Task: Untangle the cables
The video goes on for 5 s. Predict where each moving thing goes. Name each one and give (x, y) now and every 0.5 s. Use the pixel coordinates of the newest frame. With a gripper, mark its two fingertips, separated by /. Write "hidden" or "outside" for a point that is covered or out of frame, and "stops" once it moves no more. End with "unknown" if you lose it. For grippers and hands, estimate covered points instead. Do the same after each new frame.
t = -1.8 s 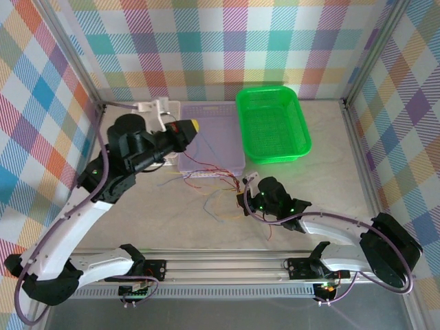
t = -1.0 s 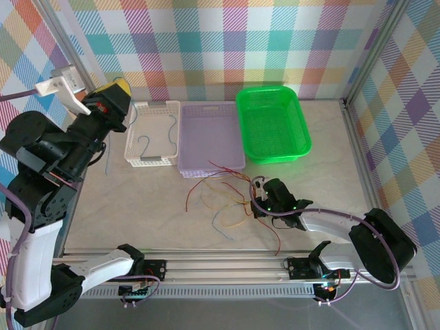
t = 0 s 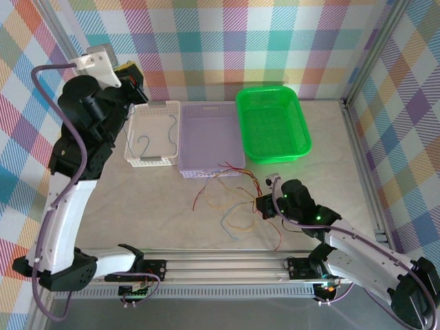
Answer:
blue cable: (131, 117) (163, 118) (161, 125) (159, 131) (158, 137) stops
red cable: (248, 184) (246, 181) (246, 181) (246, 181) (246, 180) (246, 179) (247, 178) (246, 177) (245, 176) (243, 176) (241, 177)
red cable: (241, 194) (245, 192) (245, 192) (246, 192) (247, 191) (247, 190) (248, 189) (248, 188) (247, 188) (245, 188) (242, 189)
yellow cable: (235, 195) (237, 192) (238, 192) (239, 191) (239, 190) (240, 188) (240, 186) (239, 185) (238, 184) (236, 185) (233, 186)
robot's left gripper: (133, 64)/(133, 64) (132, 69)/(132, 69) (135, 71)/(135, 71) (139, 82)/(139, 82) (147, 99)/(147, 99) (155, 117)/(156, 116) (151, 123)/(168, 116) (146, 119)/(168, 109) (171, 137)/(187, 123) (182, 173)/(195, 168) (182, 182)/(196, 178)
robot's right gripper: (255, 199)/(256, 199) (254, 195)/(255, 195) (255, 196)/(255, 196) (254, 194)/(254, 194) (254, 193)/(255, 193) (255, 192)/(255, 191) (257, 190)/(257, 190) (257, 190)/(258, 190) (255, 190)/(255, 190) stops

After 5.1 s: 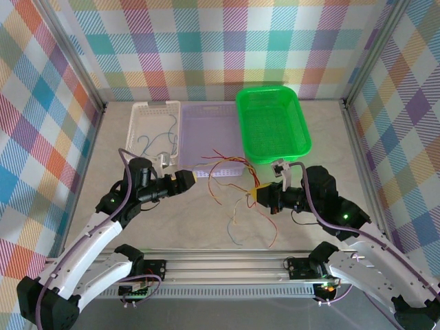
blue cable: (226, 195) (222, 196) (222, 194) (210, 175) (196, 152) (151, 130) (82, 110) (85, 98) (138, 82) (100, 79) (111, 76)
red cable: (240, 177) (235, 180) (235, 183) (239, 187) (243, 191) (245, 192) stops
red cable: (241, 190) (236, 194) (236, 196) (238, 201) (240, 205) stops
yellow cable: (232, 186) (227, 190) (226, 192) (228, 195) (229, 198) (231, 199) stops
robot's left gripper: (182, 182)/(195, 177) (187, 176)/(191, 175) (182, 170)/(182, 170) (175, 154)/(175, 154) (162, 126)/(162, 126) (109, 91)/(109, 91) (56, 62)/(56, 62) (71, 47)/(71, 47) (74, 36)/(74, 36) (102, 21)/(102, 21) (107, 8)/(107, 8)
robot's right gripper: (251, 191)/(252, 191) (246, 194)/(246, 194) (246, 194)/(246, 194) (254, 202)/(254, 202) (261, 205)/(261, 205) (263, 207)/(264, 207) stops

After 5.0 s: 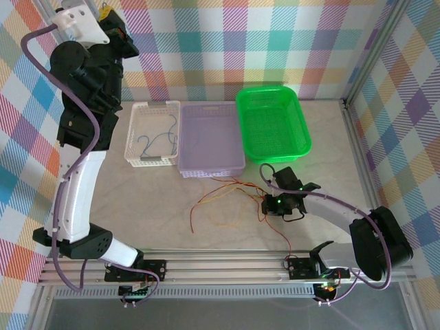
blue cable: (110, 76) (115, 84) (110, 100) (125, 84) (135, 93) (162, 113) (162, 127) (161, 131) (159, 133) stops
red cable: (247, 193) (247, 194) (245, 195) (245, 195) (245, 195) (245, 195) (245, 194) (246, 189) (245, 183) (242, 180) (237, 179)
red cable: (240, 205) (239, 205) (238, 206) (238, 206) (238, 206) (238, 206) (238, 206) (237, 201) (239, 195) (241, 191) (238, 190)
yellow cable: (233, 199) (232, 200) (231, 200) (230, 200) (230, 200) (230, 200) (230, 199) (231, 194) (233, 187) (233, 183) (229, 182)
robot's left gripper: (107, 8)/(107, 8) (107, 1)/(107, 1) (102, 19)/(102, 19) (95, 9)/(95, 9) (99, 9)/(99, 9) (124, 49)/(124, 49) (145, 109)/(145, 109) (156, 131)/(156, 131) (158, 143)/(161, 141) (152, 140)/(167, 126) (157, 145)/(171, 126)
robot's right gripper: (263, 210)/(264, 210) (263, 211)/(263, 211) (261, 211)/(262, 211) (261, 211)/(261, 211) (261, 211)/(261, 211) (261, 211)/(261, 211) (260, 210)/(260, 210) (256, 204)/(256, 204) (257, 193)/(257, 193) (255, 188)/(255, 188) (250, 187)/(251, 187)

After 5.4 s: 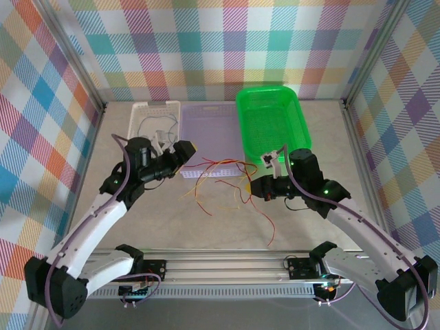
red cable: (233, 179) (232, 178) (232, 179) (231, 181) (230, 182) (233, 178) (235, 173) (237, 169) (237, 168) (239, 168) (232, 171)
red cable: (234, 190) (232, 188) (233, 190) (232, 192) (232, 193) (233, 189) (234, 183) (236, 179) (240, 178) stops
yellow cable: (225, 181) (223, 180) (223, 182) (223, 183) (223, 185) (225, 181) (228, 177) (230, 174) (231, 174) (234, 175) (241, 177)
robot's left gripper: (185, 160)/(196, 149) (192, 161)/(201, 153) (204, 161)/(212, 158) (208, 166)/(213, 164) (209, 163)/(209, 163) (213, 156)/(213, 156) (216, 153)/(216, 153) (223, 153)/(223, 153) (227, 153)/(227, 153) (229, 155)/(229, 155) (219, 154)/(219, 154)
robot's right gripper: (246, 187)/(246, 187) (245, 186)/(245, 186) (245, 188)/(245, 188) (243, 189)/(243, 189) (242, 191)/(242, 191) (240, 186)/(244, 185) (263, 168)/(275, 167) (231, 178)/(239, 176) (217, 172)/(224, 170) (223, 165)/(225, 165) (244, 177)/(245, 177)

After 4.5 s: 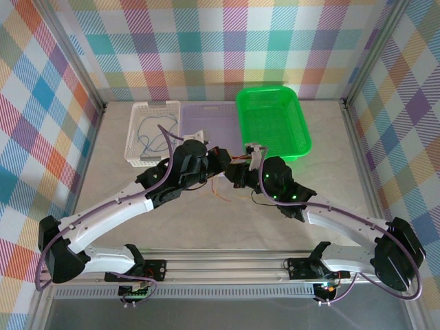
red cable: (239, 168) (232, 171) (237, 163) (195, 142) (196, 130) (206, 125) (207, 122) (211, 129) (217, 137) (214, 137) (206, 134)
red cable: (241, 179) (241, 181) (262, 192) (277, 196) (277, 195) (275, 193) (272, 192) (267, 193) (264, 193) (261, 193) (258, 192)
yellow cable: (234, 175) (241, 177) (254, 190) (261, 194) (263, 192) (262, 191) (260, 191) (258, 192) (257, 192) stops
robot's left gripper: (229, 155)/(229, 155) (219, 154)/(219, 154) (201, 143)/(201, 143) (165, 127)/(165, 127) (159, 117)/(159, 117) (170, 108)/(170, 108) (181, 107)/(181, 107) (194, 132)/(194, 132) (199, 150)/(199, 150) (192, 154)/(206, 152) (195, 142)/(213, 136)
robot's right gripper: (224, 165)/(225, 165) (245, 177)/(245, 177) (276, 186)/(277, 186) (295, 198)/(295, 199) (292, 197)/(292, 198) (290, 196)/(290, 196) (288, 196)/(288, 196) (283, 195)/(283, 195) (281, 195)/(281, 196) (280, 195)/(280, 195) (275, 195)/(275, 195)

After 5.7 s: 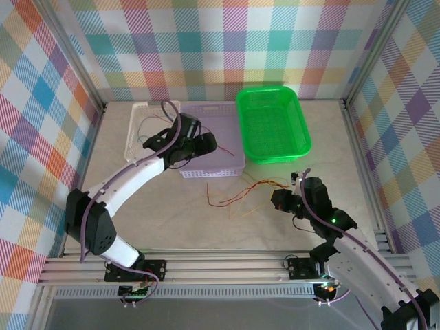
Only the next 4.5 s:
red cable: (195, 131) (196, 131) (197, 131) (198, 131) (199, 131) (198, 131) (194, 133) (220, 140) (223, 148) (220, 150)
robot's left gripper: (192, 149)/(210, 143) (154, 139)/(167, 125) (153, 128)/(164, 115) (156, 123)/(163, 115) (156, 119)/(160, 114) (158, 117)/(158, 117) (157, 108)/(157, 108) (200, 100)/(200, 100) (207, 127)/(207, 127) (207, 144)/(207, 144)
robot's right gripper: (271, 194)/(271, 194) (267, 194)/(268, 194) (266, 193)/(266, 193) (263, 189)/(263, 189) stops

